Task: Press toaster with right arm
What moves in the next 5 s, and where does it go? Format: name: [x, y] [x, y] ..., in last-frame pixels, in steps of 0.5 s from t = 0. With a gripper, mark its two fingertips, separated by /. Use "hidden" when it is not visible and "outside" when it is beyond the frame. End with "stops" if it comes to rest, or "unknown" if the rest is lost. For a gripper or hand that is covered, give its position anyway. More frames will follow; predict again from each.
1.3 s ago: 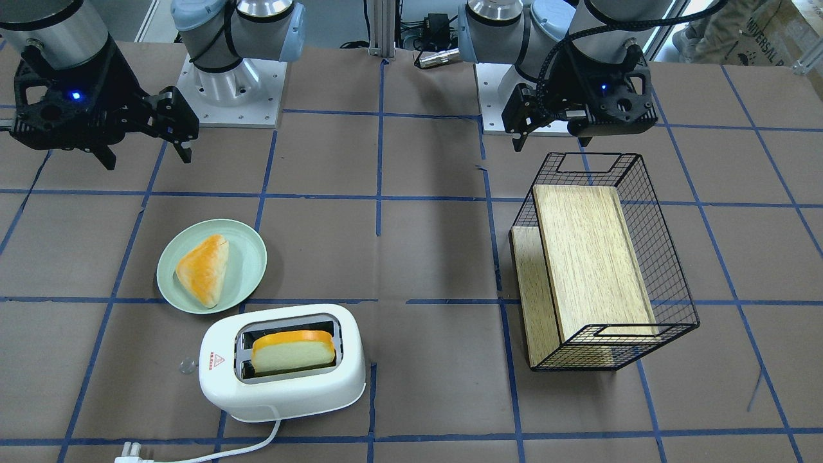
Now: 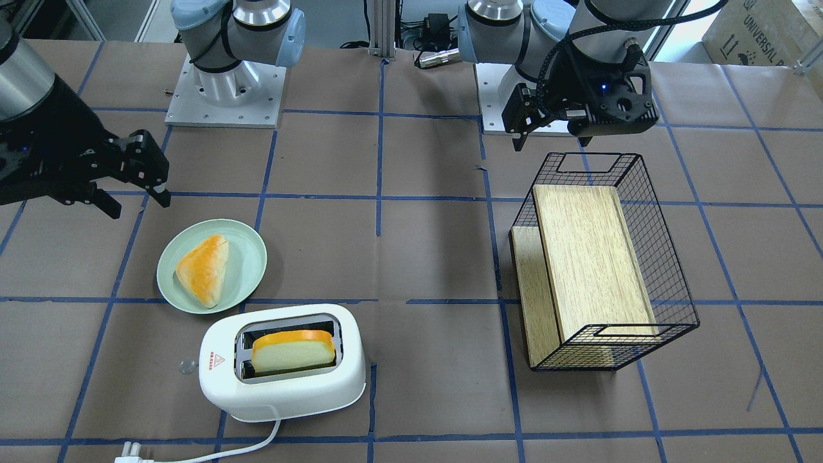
robot's right gripper: [168, 201]/[117, 212] [137, 270]/[134, 271] [165, 323]/[164, 323] [179, 343]/[179, 343] [187, 350]/[187, 350] [190, 357]/[190, 357] [191, 367]/[190, 367] [196, 379]/[195, 379] [194, 387]/[193, 387] [146, 374]/[118, 383] [162, 323]/[87, 348]

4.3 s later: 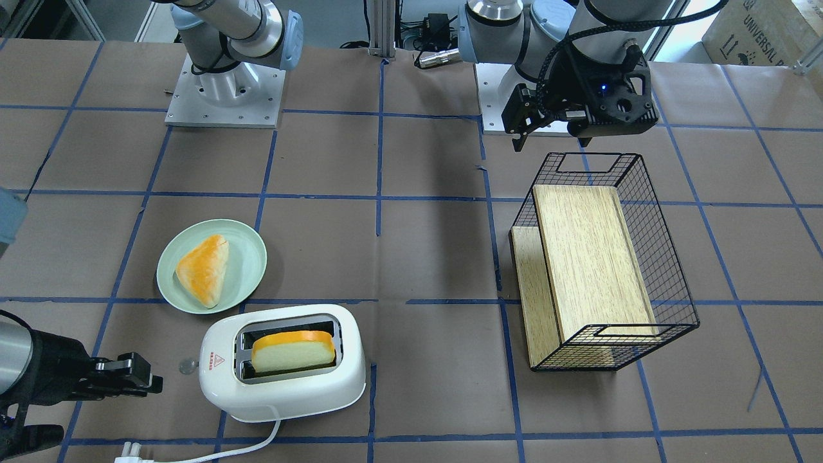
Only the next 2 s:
robot's right gripper: [160, 386]/[152, 389] [156, 343]/[87, 365] [148, 246]/[65, 267] [182, 151]/[110, 164] [185, 139]/[113, 149]

